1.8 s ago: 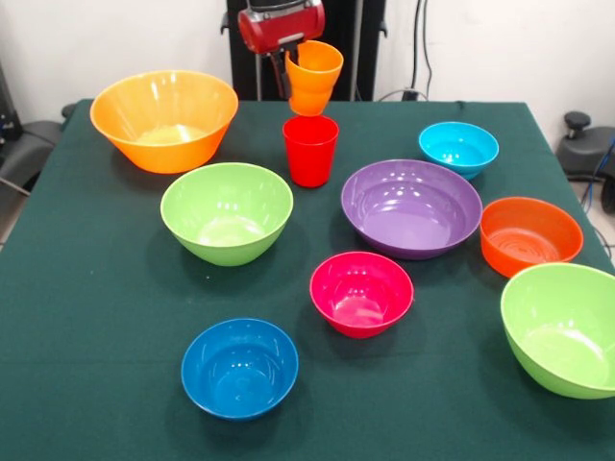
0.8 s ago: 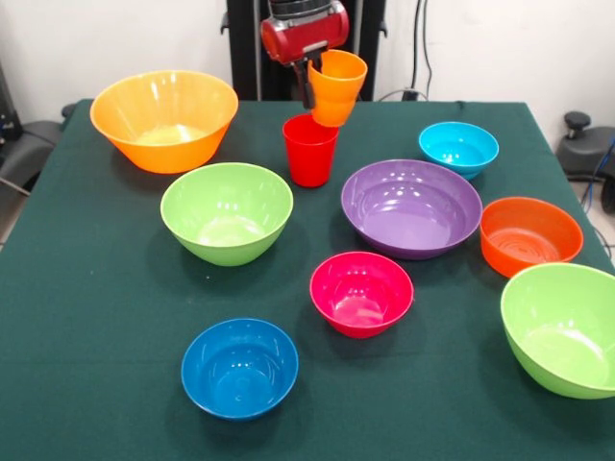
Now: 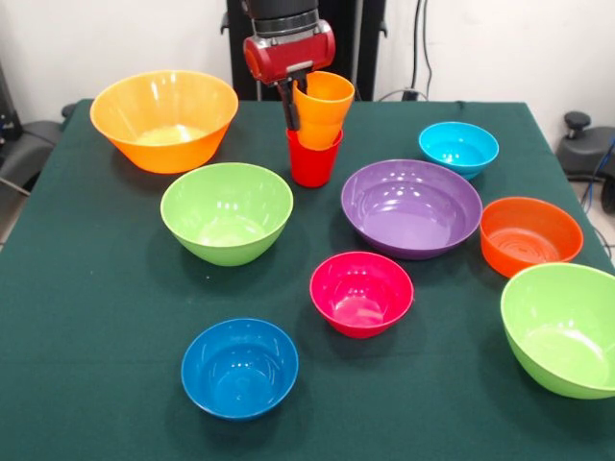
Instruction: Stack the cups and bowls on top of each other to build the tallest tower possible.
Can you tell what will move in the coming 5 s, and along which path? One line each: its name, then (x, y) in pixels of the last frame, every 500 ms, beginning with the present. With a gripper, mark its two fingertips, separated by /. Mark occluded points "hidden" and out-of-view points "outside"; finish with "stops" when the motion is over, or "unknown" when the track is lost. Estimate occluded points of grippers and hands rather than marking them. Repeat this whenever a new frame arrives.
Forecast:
orange cup: (323, 109) (318, 110) (306, 108) (293, 102) (295, 94) (298, 91) (301, 89) (305, 86) (316, 86) (331, 88) (336, 90)
red cup: (313, 151) (314, 151) (320, 152) (326, 154) (326, 154) (326, 154) (326, 154) (326, 154) (325, 150) stops
gripper: (306, 126)/(306, 126) (302, 126)/(302, 126) (289, 124)/(289, 124) (275, 118)/(275, 118) (278, 109)/(278, 109) (281, 106)/(281, 106) (285, 105)/(285, 105) (289, 101)/(289, 101) (298, 101)/(298, 101) (320, 106)/(320, 106) (322, 107)/(322, 107)

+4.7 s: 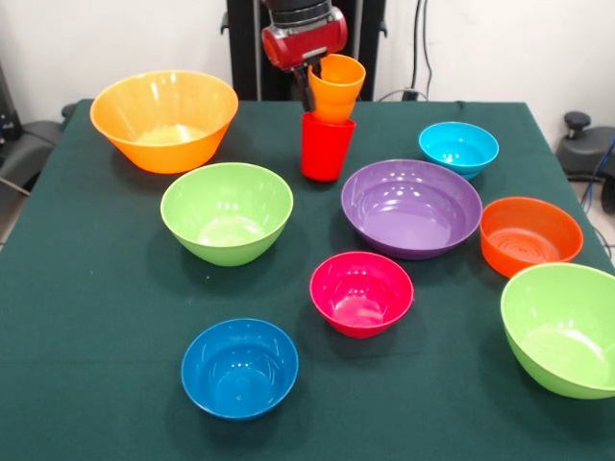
orange cup: (336, 89) (336, 90) (334, 90) (334, 89) (336, 90) (342, 93) (339, 96) (319, 96) (312, 95) (307, 95) (306, 94)
gripper: (322, 107)/(322, 107) (321, 107)/(321, 107) (319, 106)/(319, 106) (319, 105)/(319, 105) (321, 105)/(321, 105) (327, 108)/(327, 108) (325, 110)/(325, 110) (305, 110)/(305, 110) (295, 109)/(295, 109) (291, 109)/(291, 109) (289, 109)/(289, 109)

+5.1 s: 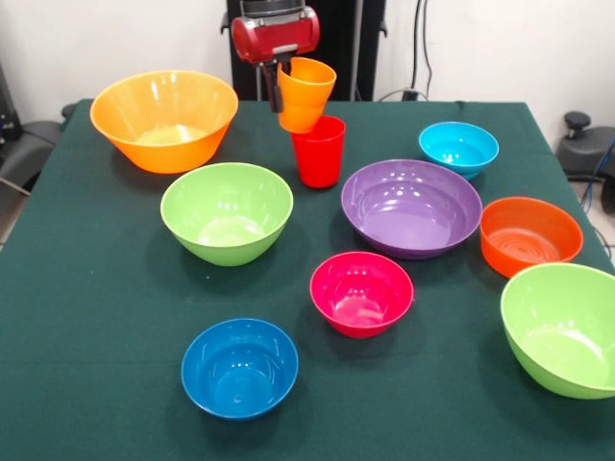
orange cup: (306, 94) (310, 95) (311, 95) (312, 96) (312, 96) (313, 97) (318, 97) (322, 97) (321, 97) (319, 129) (319, 141)
gripper: (290, 109)/(290, 109) (294, 109)/(294, 109) (295, 110)/(295, 110) (295, 110)/(295, 110) (296, 110)/(296, 110) (297, 111)/(297, 111) (300, 111)/(300, 111) (309, 111)/(309, 111) (305, 111)/(305, 111) (317, 107)/(290, 114) (317, 107)/(290, 114)

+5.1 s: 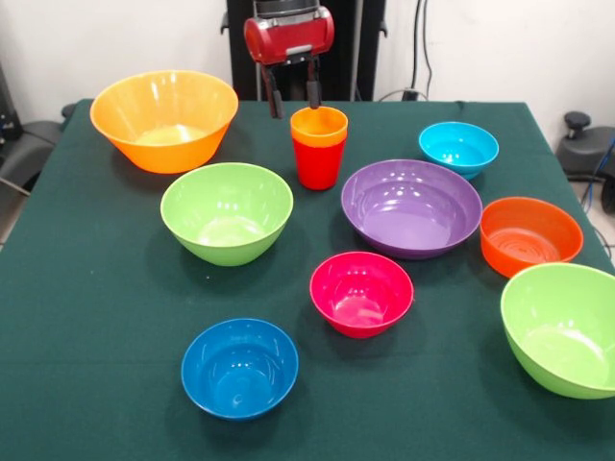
gripper: (317, 107)/(289, 114) (332, 105)/(305, 112) (379, 115)/(354, 125) (397, 121)/(371, 131) (390, 123)/(364, 132) (387, 126)/(362, 135) (400, 131)/(376, 141) (401, 140)/(375, 148) (407, 156)/(380, 164) (416, 180)/(389, 187) (395, 195)/(366, 201)

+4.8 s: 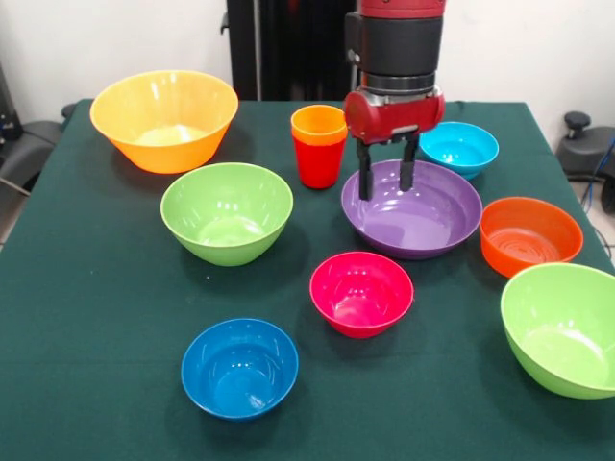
pink bowl: (361, 294) (361, 294) (361, 294) (361, 294) (361, 294) (361, 294) (361, 294) (361, 294) (364, 282) (354, 283) (346, 276)
purple bowl: (411, 209) (411, 209) (411, 209) (411, 209) (411, 209) (411, 209) (411, 209) (411, 209) (414, 204) (416, 200) (418, 197)
gripper: (410, 188)/(382, 195) (381, 205)/(352, 209) (363, 222)/(334, 223) (338, 232)/(308, 231) (352, 240)/(322, 236) (385, 251)/(355, 246) (372, 260)/(341, 254) (367, 265)/(336, 258) (383, 258)/(352, 252) (395, 257)/(364, 252) (409, 257)/(378, 253)

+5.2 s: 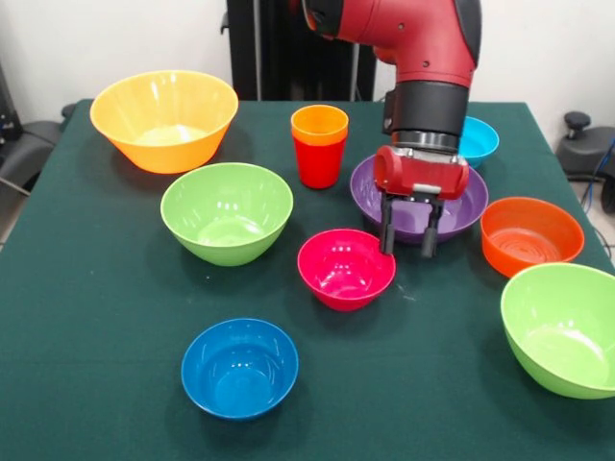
pink bowl: (346, 269) (357, 268) (357, 268) (357, 267) (354, 264) (342, 259) (339, 256) (349, 236) (341, 191) (271, 134) (266, 120)
purple bowl: (419, 196) (418, 195) (416, 191) (415, 184) (417, 179) stops
small turquoise bowl: (459, 144) (459, 143) (460, 140) (464, 136) stops
gripper: (426, 257)/(395, 254) (436, 251)/(406, 248) (407, 248)/(378, 244) (387, 256)/(359, 251) (387, 262)/(363, 258) (374, 260)/(374, 260) (374, 259)/(374, 259) (396, 241)/(396, 241) (390, 196)/(390, 196) (318, 143)/(318, 143) (312, 127)/(312, 127)

